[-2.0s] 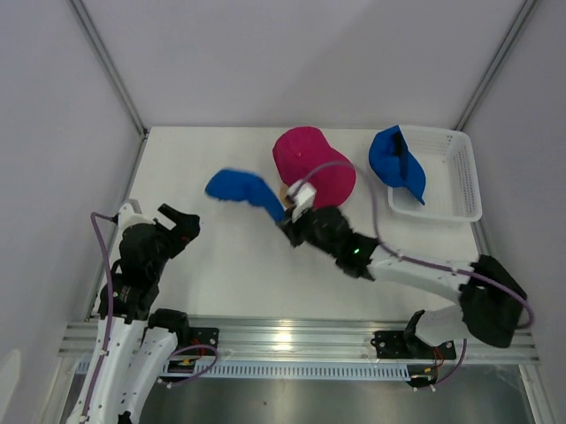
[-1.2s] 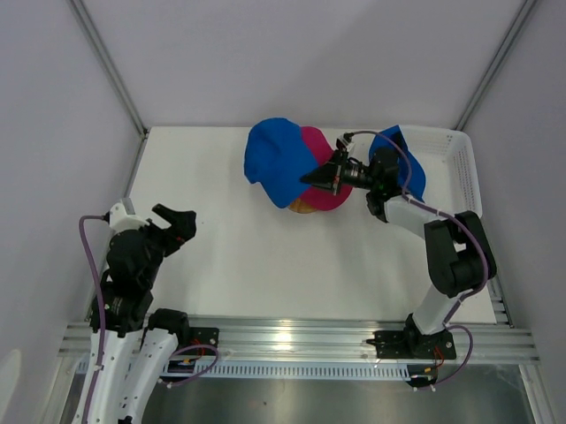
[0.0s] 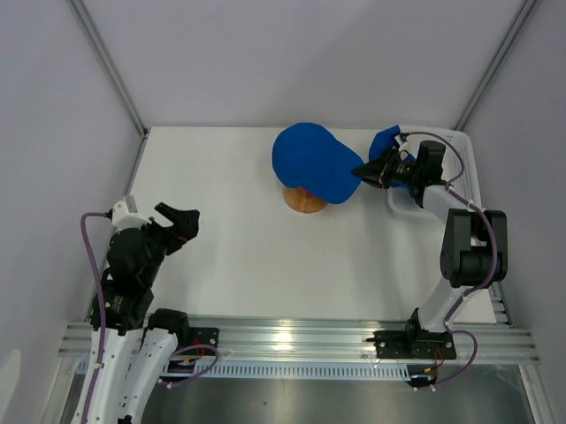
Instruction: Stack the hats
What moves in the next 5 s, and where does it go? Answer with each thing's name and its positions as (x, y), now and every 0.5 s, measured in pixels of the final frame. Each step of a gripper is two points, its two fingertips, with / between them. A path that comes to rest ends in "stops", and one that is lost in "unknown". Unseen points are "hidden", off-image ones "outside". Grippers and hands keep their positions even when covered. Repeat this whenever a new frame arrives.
wooden hat stand: (305, 193) (307, 188) (309, 182) stops
robot's left gripper: (172, 226)/(196, 211) (172, 226)/(196, 211) (171, 225)/(195, 210) (178, 223)/(202, 209) (187, 217)/(212, 206) (187, 207)/(214, 200) (188, 207)/(216, 201) (188, 198)/(216, 191) (189, 190)/(218, 181) (194, 186)/(224, 180) (194, 188)/(224, 183)
robot's right gripper: (352, 172)/(353, 174) (355, 161)/(355, 162) (360, 158)/(373, 169) (345, 169)/(367, 172) (378, 171)/(404, 173) (388, 198)/(415, 196) (406, 192)/(429, 190) (418, 199)/(431, 197) (422, 175)/(422, 175) (417, 177)/(432, 175) (405, 192)/(433, 184)

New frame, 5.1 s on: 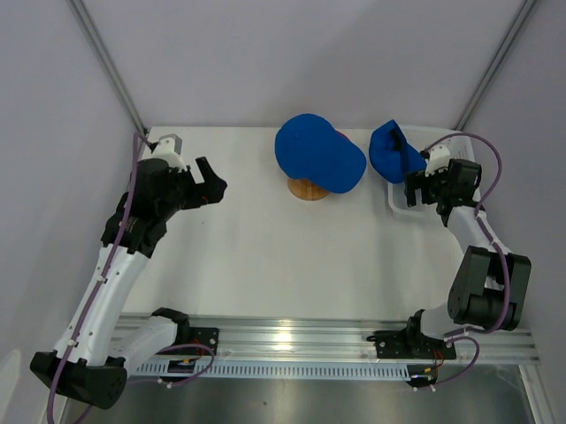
blue cap with black strap: (396, 155) (395, 155) (406, 129) (346, 106) (270, 102) (303, 122) (316, 137) (323, 152) stops
robot's left gripper: (194, 188)/(224, 183) (199, 188)/(230, 182) (208, 186)/(238, 181) (207, 182)/(238, 178) (200, 186)/(231, 184) (204, 186)/(234, 183) (212, 185)/(242, 182) (222, 183)/(252, 181) (239, 183)/(269, 183) (234, 186)/(264, 186) (232, 184)/(262, 187)
robot's right gripper: (406, 191)/(434, 183) (411, 201)/(430, 194) (420, 172)/(420, 172) (386, 122)/(386, 122) (293, 138)/(293, 138) (332, 148)/(332, 148) (351, 160)/(351, 160) (362, 133)/(366, 140) (360, 169)/(371, 175) (353, 174)/(363, 179) (349, 172)/(354, 175)

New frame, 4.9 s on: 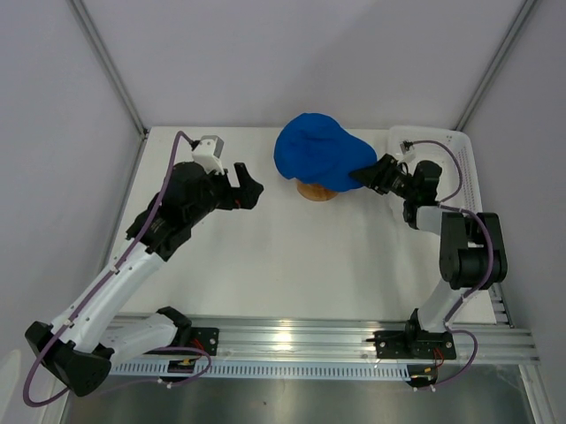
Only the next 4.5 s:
blue cap with black strap: (323, 152) (324, 146) (322, 133) (329, 140) (331, 145) stops
robot's left gripper: (231, 184)/(261, 186) (232, 187)/(262, 189) (233, 191)/(263, 193) (235, 193)/(265, 194) (237, 195)/(267, 196) (238, 174)/(268, 171) (246, 131)/(272, 121) (261, 140)/(276, 133) (246, 151)/(266, 143) (207, 163)/(234, 159)
robot's right gripper: (350, 173)/(357, 177) (350, 166)/(350, 166) (357, 142)/(357, 142) (368, 154)/(368, 154) (368, 157)/(368, 157) (369, 159)/(371, 165) (373, 144)/(381, 155) (384, 122)/(396, 131) (389, 117)/(409, 126) (390, 136)/(416, 134)

